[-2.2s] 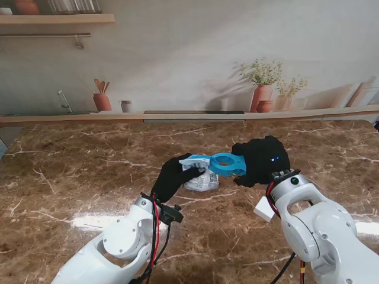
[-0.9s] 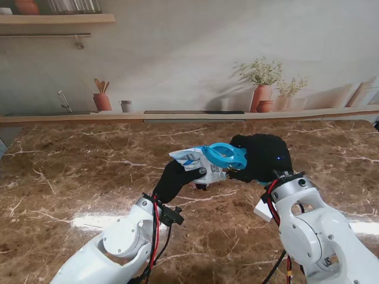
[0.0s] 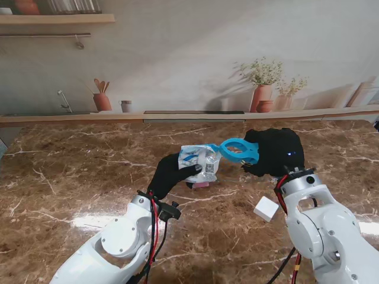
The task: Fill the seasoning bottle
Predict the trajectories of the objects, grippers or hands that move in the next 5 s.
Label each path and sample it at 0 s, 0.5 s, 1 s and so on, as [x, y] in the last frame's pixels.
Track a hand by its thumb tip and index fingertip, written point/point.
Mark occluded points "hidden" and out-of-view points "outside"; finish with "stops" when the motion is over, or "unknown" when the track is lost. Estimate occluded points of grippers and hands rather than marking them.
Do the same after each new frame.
blue plastic clip: [253, 156] [274, 156] [283, 164] [291, 172] [291, 176] stops
left black-gloved robot hand: [200, 168]/[188, 156] [197, 169]/[185, 156] [196, 169]/[184, 157] [196, 170]/[184, 157] [196, 170]/[184, 157] [199, 170]/[186, 157] [202, 170]/[189, 156] [205, 173]/[192, 158] [204, 173]/[191, 160] [204, 174]/[191, 162] [206, 177]/[193, 166]
right black-gloved robot hand: [243, 167]/[246, 137] [266, 166]/[272, 141] [277, 174]/[281, 151] [287, 182]/[290, 160] [284, 184]/[291, 161] [269, 170]/[281, 143] [237, 166]/[247, 135] [218, 165]/[219, 146] [210, 161]/[206, 149] [208, 157]/[203, 144] [208, 152]/[204, 140]

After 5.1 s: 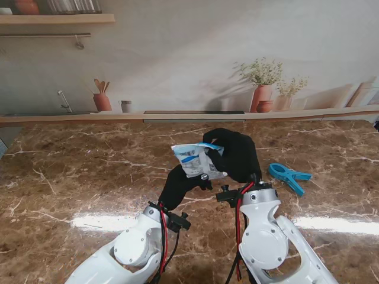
white and blue seasoning bag: [200, 161] [202, 163] [201, 157] [194, 152] [188, 149] [184, 147] [180, 146] [180, 148] [181, 149] [183, 148] [185, 145]
left black-gloved robot hand: [206, 177]/[194, 167] [208, 177]/[195, 166] [202, 170]/[189, 155] [191, 165]/[181, 149] [184, 161]/[176, 144] [178, 157]/[172, 139] [172, 155]/[169, 137] [170, 155]/[170, 136] [171, 155]/[172, 136] [173, 152]/[176, 133] [175, 148]/[180, 129]
right black-gloved robot hand: [208, 151]/[204, 139] [211, 152]/[208, 140] [221, 151]/[217, 140] [231, 145]/[230, 135] [236, 153]/[237, 141] [238, 171]/[241, 156] [240, 180]/[243, 164] [240, 179]/[244, 164] stops

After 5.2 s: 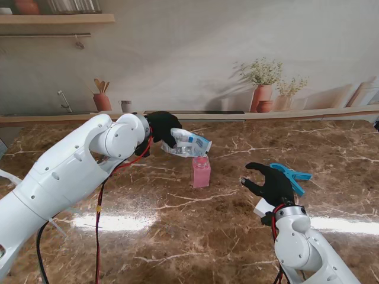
left black-gloved robot hand: [175, 146]/[181, 128] [176, 145]/[183, 127] [177, 145]/[184, 127] [178, 146]/[185, 128] [181, 147]/[186, 129] [182, 146]/[187, 129] [182, 148]/[188, 130] [184, 147]/[189, 130] [183, 148]/[188, 130] [182, 148]/[185, 129] [182, 147]/[181, 128]
right black-gloved robot hand: [242, 180]/[246, 166] [243, 181]/[247, 167] [243, 181]/[248, 168] [243, 182]/[247, 168] [244, 182]/[247, 169] [245, 181]/[248, 169] [245, 181]/[247, 170] [245, 181]/[247, 171] [245, 182]/[247, 172] [242, 183]/[244, 172] [239, 183]/[241, 172]

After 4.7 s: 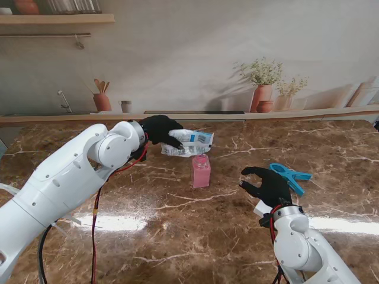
white and blue seasoning bag: [187, 143] [188, 142] [193, 138] [201, 150] [204, 162] [203, 178] [201, 196] [191, 215] [191, 220] stops
left black-gloved robot hand: [181, 147]/[182, 128] [183, 147]/[180, 128] [191, 146]/[180, 131] [200, 157]/[187, 143] [207, 168]/[194, 153] [204, 181]/[200, 162] [199, 191]/[199, 177] [194, 208]/[192, 195] [194, 209]/[192, 196] [189, 201]/[191, 199] [185, 193]/[190, 201]
right black-gloved robot hand: [240, 183]/[242, 172] [238, 183]/[239, 171] [229, 172]/[235, 154] [217, 156]/[223, 140] [211, 155]/[211, 143] [209, 169]/[205, 158] [205, 188]/[202, 176] [200, 207]/[197, 194] [200, 215]/[199, 195] [199, 214]/[197, 199] [198, 213]/[195, 202]

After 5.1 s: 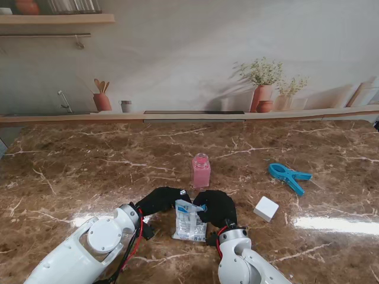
white and blue seasoning bag: [191, 221] [191, 221] [193, 223] [194, 225] [194, 225] [192, 225] [192, 227] [191, 230] [192, 227] [193, 225] [193, 224]
left black-gloved robot hand: [184, 192]/[190, 202] [184, 191]/[188, 202] [188, 206]/[190, 206] [189, 218]/[191, 209] [187, 222]/[191, 209] [187, 224]/[190, 209] [187, 225]/[191, 211] [187, 226]/[193, 213] [187, 220]/[191, 211] [187, 214]/[190, 208] [188, 214]/[191, 206]
right black-gloved robot hand: [198, 213]/[194, 202] [199, 215]/[193, 204] [199, 216]/[192, 207] [199, 217]/[193, 209] [197, 222]/[192, 213] [192, 215]/[196, 205] [187, 221]/[195, 207] [191, 227]/[195, 211] [194, 223]/[195, 211] [197, 218]/[197, 208] [196, 214]/[197, 206]

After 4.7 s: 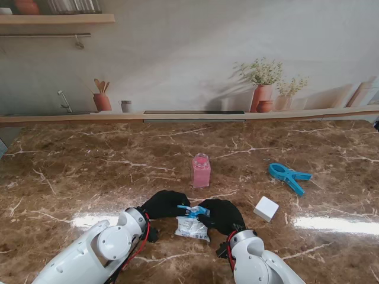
left black-gloved robot hand: [187, 213]/[190, 206] [188, 214]/[190, 206] [187, 212]/[189, 204] [186, 211]/[188, 203] [185, 210]/[187, 203] [184, 212]/[184, 204] [182, 210]/[182, 202] [181, 206]/[181, 200] [178, 201]/[177, 194] [175, 195]/[175, 187] [174, 190]/[173, 179]
right black-gloved robot hand: [198, 217]/[199, 206] [196, 213]/[196, 205] [198, 213]/[198, 204] [199, 213]/[199, 205] [199, 214]/[199, 205] [199, 217]/[198, 206] [198, 208]/[202, 196] [215, 196]/[219, 184] [241, 184]/[246, 172] [262, 182]/[268, 165] [281, 186]/[286, 161]

